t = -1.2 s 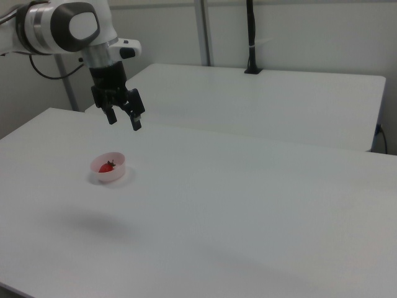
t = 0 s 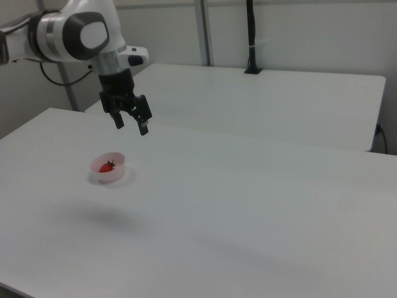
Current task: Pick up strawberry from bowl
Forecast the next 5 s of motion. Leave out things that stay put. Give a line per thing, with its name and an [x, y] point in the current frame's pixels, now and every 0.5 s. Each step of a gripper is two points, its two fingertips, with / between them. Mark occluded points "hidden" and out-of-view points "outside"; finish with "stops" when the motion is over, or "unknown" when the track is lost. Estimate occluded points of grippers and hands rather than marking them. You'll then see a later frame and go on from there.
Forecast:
red strawberry: [107, 168] [107, 168] [107, 168] [107, 168] [107, 165] [107, 159] [107, 152] [141, 160] [175, 170] [178, 176] [180, 182]
gripper: [145, 134]/[123, 128] [140, 139]/[119, 134] [120, 153]/[105, 149] [113, 161]/[100, 156] [113, 169]/[100, 164] [114, 171]/[105, 167] [114, 153]/[106, 150] [151, 156]/[141, 155] [188, 171]/[178, 170] [197, 181]/[185, 179] [182, 151]/[161, 149]

